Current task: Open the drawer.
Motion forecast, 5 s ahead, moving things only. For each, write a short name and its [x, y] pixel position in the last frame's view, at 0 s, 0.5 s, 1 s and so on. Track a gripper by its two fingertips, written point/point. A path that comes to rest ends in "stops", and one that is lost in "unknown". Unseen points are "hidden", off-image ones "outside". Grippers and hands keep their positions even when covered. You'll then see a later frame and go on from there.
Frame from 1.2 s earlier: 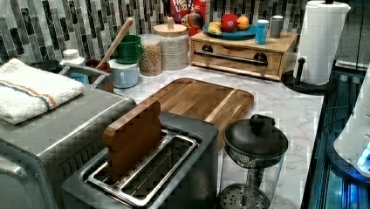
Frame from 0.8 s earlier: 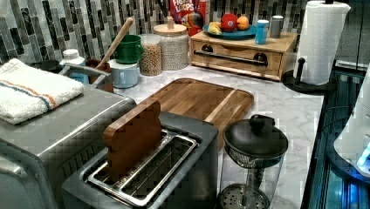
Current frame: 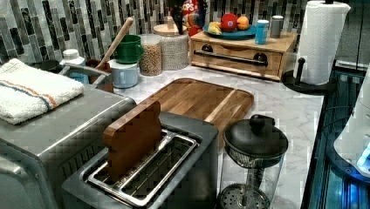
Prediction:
wooden drawer with black handle: [240, 54] [240, 54] [240, 54] [240, 54] [240, 54] [240, 54] [240, 54] [239, 55] [236, 58] [231, 62] [227, 65]
black robot gripper: [180, 33]/[201, 23] [200, 38]/[215, 29] [211, 42]/[222, 33] [212, 49]/[222, 39] [212, 57]/[223, 47] [215, 66]/[226, 54] [218, 70]/[230, 59] [214, 72]/[226, 61] [207, 75]/[220, 66] [197, 84]/[211, 74] [192, 89]/[207, 79]

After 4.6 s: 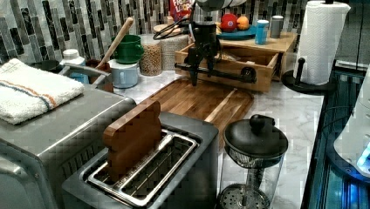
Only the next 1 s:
black robot gripper: [194, 86]/[209, 77] [191, 89]/[207, 80] [187, 92]/[204, 83]

